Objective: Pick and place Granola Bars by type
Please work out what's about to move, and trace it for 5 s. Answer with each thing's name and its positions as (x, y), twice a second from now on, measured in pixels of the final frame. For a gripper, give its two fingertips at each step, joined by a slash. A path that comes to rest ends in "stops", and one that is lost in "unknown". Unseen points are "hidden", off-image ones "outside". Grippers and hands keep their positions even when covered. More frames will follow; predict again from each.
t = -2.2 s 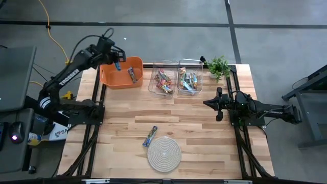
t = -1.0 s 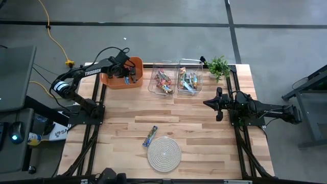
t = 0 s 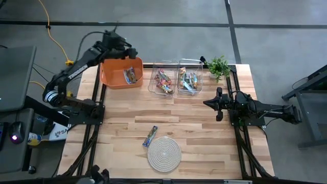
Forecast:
robot's left gripper: (132, 53)/(137, 54) (138, 59)/(138, 60) (149, 83)/(148, 87) (145, 101)/(148, 105) (150, 121)/(155, 124) (147, 131)/(153, 134) (148, 131)/(154, 135) (151, 128)/(156, 132) (149, 129)/(154, 133) (148, 130)/(153, 134) (148, 131)/(151, 134)

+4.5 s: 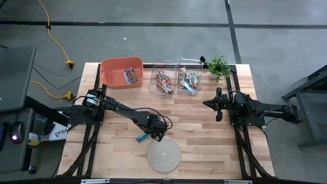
blue granola bar: (146, 135) (150, 134) (153, 133) (156, 118) (155, 82) hidden (119, 55) (122, 63) (125, 70) (126, 73) (130, 74)
robot's left gripper: (148, 130)/(153, 134) (148, 131)/(151, 134) (150, 130)/(151, 131) (171, 123)/(172, 124) (176, 90)/(177, 92) (140, 42)/(142, 43) (121, 40)/(123, 41) (126, 56)/(128, 56) (126, 67)/(128, 67) (124, 69)/(127, 69) (130, 67)/(134, 67)

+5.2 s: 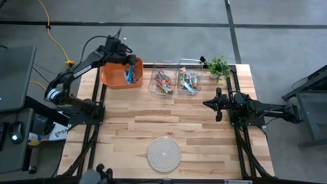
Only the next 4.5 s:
robot's left gripper: (134, 61)/(138, 62) (148, 74)/(149, 78) (147, 92)/(147, 93) (140, 97)/(140, 97) (130, 102)/(130, 102) (127, 103)/(127, 103) (131, 106)/(131, 106) (131, 110)/(131, 110) stops

